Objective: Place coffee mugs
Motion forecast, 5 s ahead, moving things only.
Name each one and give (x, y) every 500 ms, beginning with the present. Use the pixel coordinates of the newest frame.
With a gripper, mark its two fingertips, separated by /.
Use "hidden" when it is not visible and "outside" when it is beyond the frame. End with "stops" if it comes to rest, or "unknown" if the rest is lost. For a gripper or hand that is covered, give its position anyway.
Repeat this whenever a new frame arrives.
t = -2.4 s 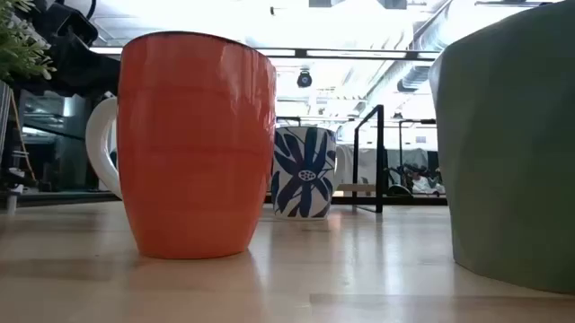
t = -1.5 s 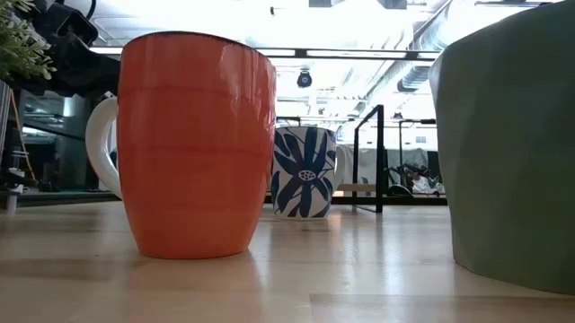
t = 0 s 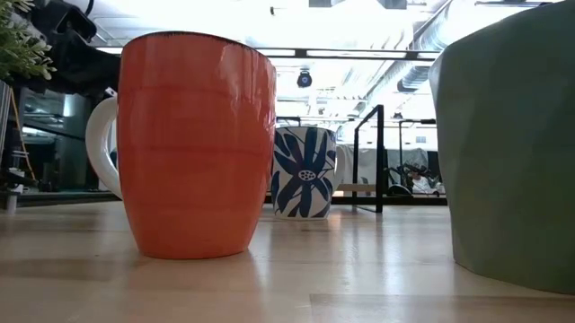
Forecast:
left gripper: (144, 74)/(149, 77) (144, 51)/(148, 55) (145, 28)/(147, 32) (146, 28)/(149, 32) (146, 30)/(150, 33) (150, 29)/(154, 34) (158, 36)/(165, 42) (160, 56)/(170, 61) (157, 83)/(172, 88) (154, 110)/(174, 115) (157, 130)/(182, 135)
right gripper: outside outside outside outside (450, 22)/(454, 16) (445, 30)/(449, 25) (439, 46)/(445, 42) (445, 57)/(453, 54) (458, 65)/(468, 62) (471, 73)/(484, 70) (476, 76)/(490, 74)

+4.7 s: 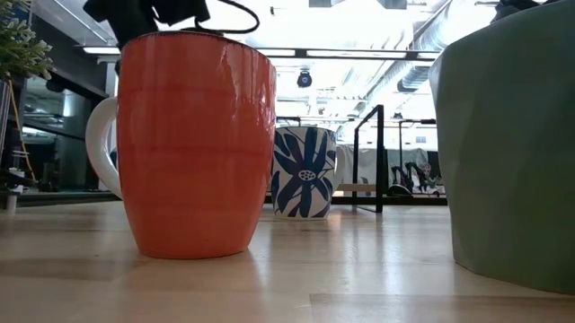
left gripper: (153, 121)/(175, 126) (160, 136)/(186, 141) (165, 150)/(192, 153) (173, 151)/(197, 153) (185, 134)/(203, 137) (184, 138)/(202, 141) (185, 153)/(202, 155) (187, 155)/(203, 157) (188, 155)/(204, 157) (189, 155)/(205, 157) (194, 148)/(209, 151)

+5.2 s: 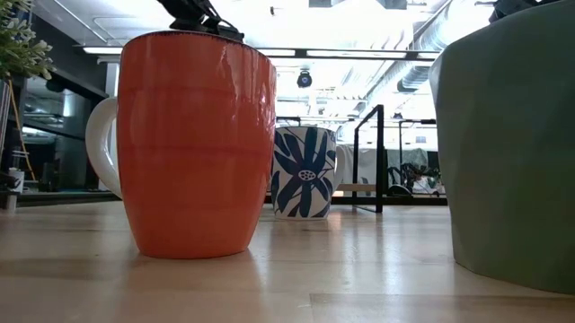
left gripper: (196, 145)/(210, 148) (196, 153)/(210, 155) (196, 155)/(210, 157) (194, 155)/(212, 157) (182, 126)/(200, 128) (152, 73)/(163, 73) (130, 37)/(136, 36) (139, 66)/(150, 66) (148, 95)/(163, 97) (153, 112)/(171, 115) (153, 112)/(171, 115)
right gripper: (476, 76)/(490, 74) (476, 76)/(490, 74) (476, 76)/(490, 74) (476, 76)/(490, 74) (467, 72)/(480, 70) (439, 59)/(451, 58) (420, 55)/(432, 56) (435, 89)/(454, 89) (449, 123)/(476, 122) (458, 150)/(487, 148) (458, 156)/(478, 154)

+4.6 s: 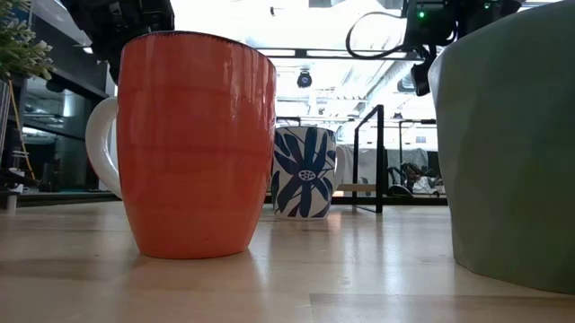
red and white patterned mug: hidden (474, 179) (471, 179) (470, 179) (471, 179) (472, 178) (434, 66) (389, 84) (345, 103) (300, 121) (319, 124)
right gripper: (458, 153)/(485, 151) (458, 155)/(477, 154) (454, 153)/(474, 152) (449, 157)/(465, 156) (449, 161)/(458, 161) (454, 161)/(461, 161) (437, 39)/(444, 39) (394, 64)/(400, 65) (350, 89)/(356, 90) (307, 113)/(313, 115) (322, 117)/(327, 118)

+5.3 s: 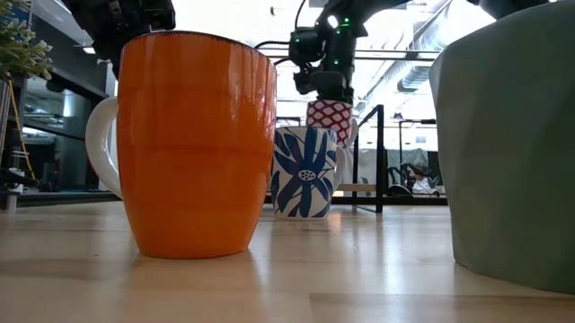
red and white patterned mug: (330, 127) (327, 137) (326, 140) (325, 144) (323, 147) (323, 148) (323, 149) (323, 150) (323, 152) (328, 154) (332, 157)
right gripper: (331, 119)/(336, 119) (329, 130)/(334, 130) (328, 133)/(333, 133) (327, 135)/(332, 135) (324, 137)/(330, 137) (319, 125)/(326, 125) (321, 129)/(327, 129) (323, 134)/(329, 134) (324, 138)/(330, 138) (329, 141)/(335, 141) (334, 143)/(340, 143)

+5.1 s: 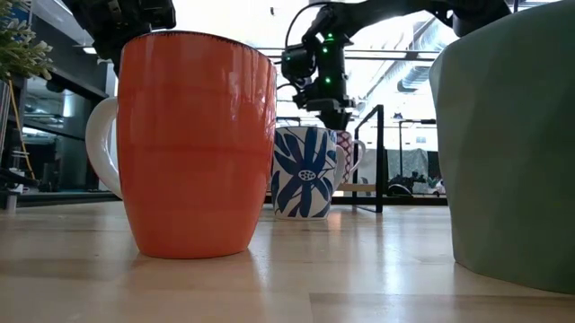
left gripper: (153, 112)/(171, 115) (153, 112)/(171, 115) (153, 112)/(171, 115) (153, 112)/(171, 115) (153, 112)/(171, 114) (171, 105)/(188, 108) (228, 91)/(243, 94) (269, 100)/(279, 99) (299, 112)/(305, 108) (288, 135)/(296, 134) (281, 150)/(291, 149)
right gripper: (335, 144)/(341, 144) (339, 145)/(344, 145) (341, 144)/(349, 144) (339, 119)/(346, 118) (338, 99)/(343, 96) outside outside outside outside outside outside

